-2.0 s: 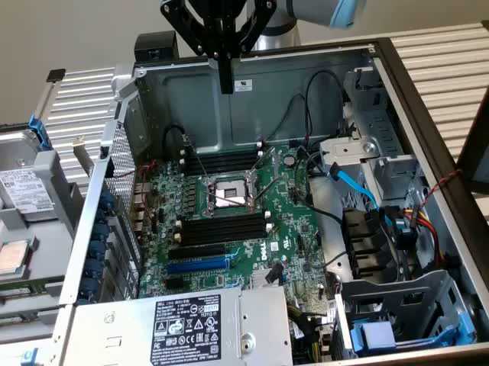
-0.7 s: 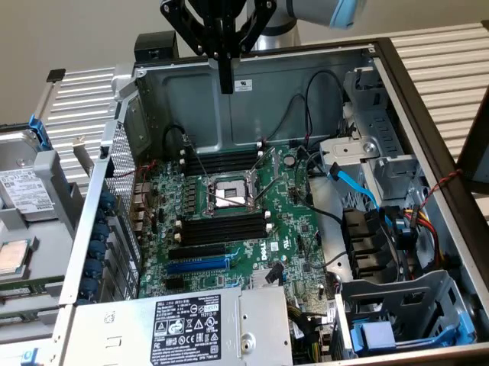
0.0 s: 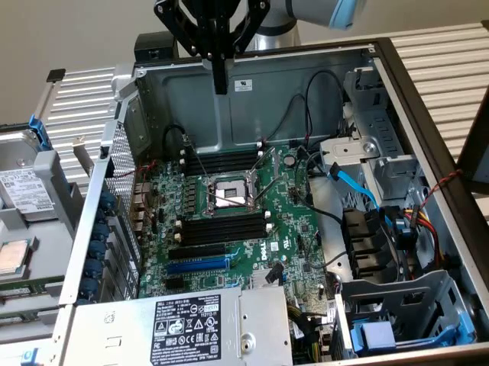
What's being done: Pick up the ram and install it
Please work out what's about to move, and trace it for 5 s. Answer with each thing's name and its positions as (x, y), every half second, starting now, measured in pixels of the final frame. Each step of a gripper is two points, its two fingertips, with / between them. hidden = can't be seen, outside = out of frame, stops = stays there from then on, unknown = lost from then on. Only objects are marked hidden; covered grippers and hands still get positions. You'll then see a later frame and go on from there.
black robot gripper: (219, 94)/(225, 94) (202, 96)/(208, 96) (185, 99)/(191, 99) (168, 102)/(174, 101) (149, 106)/(155, 105) (130, 110)/(136, 110) (110, 115)/(116, 115) (91, 121)/(97, 120) (71, 127)/(77, 126) (51, 133)/(57, 133) (30, 140)/(36, 139)

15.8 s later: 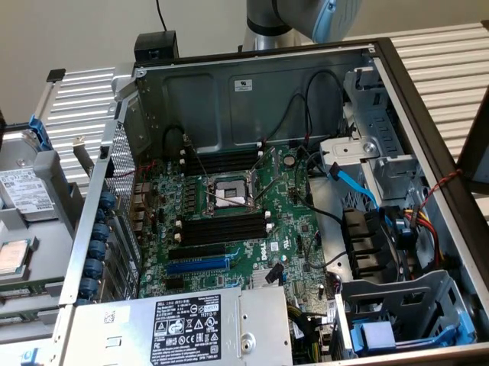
black robot gripper: outside outside outside outside outside outside (0, 245)/(2, 239) (1, 250)/(4, 244) (2, 253)/(5, 247) (4, 257)/(7, 250) (5, 260)/(8, 254)

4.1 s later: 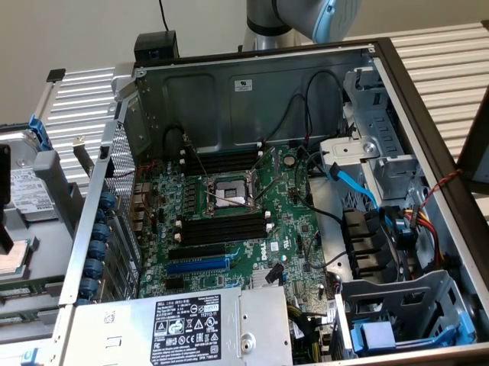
black robot gripper: (2, 254)/(5, 248) (4, 257)/(7, 251) (6, 261)/(9, 255) (8, 265)/(11, 259) (9, 271)/(12, 265) (10, 278)/(13, 272) (8, 290)/(11, 283) (7, 302)/(10, 295) (7, 312)/(10, 303) (9, 316)/(13, 302) (11, 319)/(16, 300)

